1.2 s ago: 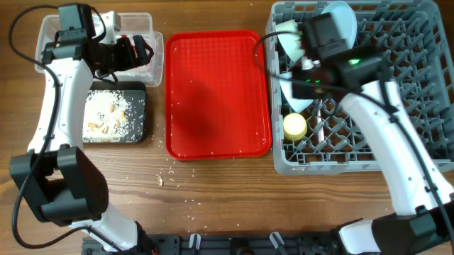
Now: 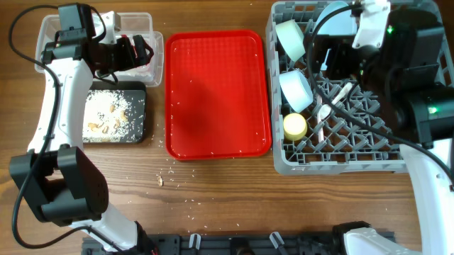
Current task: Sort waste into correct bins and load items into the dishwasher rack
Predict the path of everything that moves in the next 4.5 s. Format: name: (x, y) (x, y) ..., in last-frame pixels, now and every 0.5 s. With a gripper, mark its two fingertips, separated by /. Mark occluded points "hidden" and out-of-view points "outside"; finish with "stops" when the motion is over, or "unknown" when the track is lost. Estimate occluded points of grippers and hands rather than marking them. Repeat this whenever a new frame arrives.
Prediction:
robot's left gripper: (123, 61)/(152, 52) (123, 61)/(152, 52) (123, 61)/(152, 52) (123, 61)/(152, 52) (102, 31)/(138, 27) (104, 112)/(144, 114) (113, 134)/(151, 135) stops
robot's right gripper: (305, 36)/(348, 32) (328, 109)/(371, 101) (320, 133)/(361, 126) stops

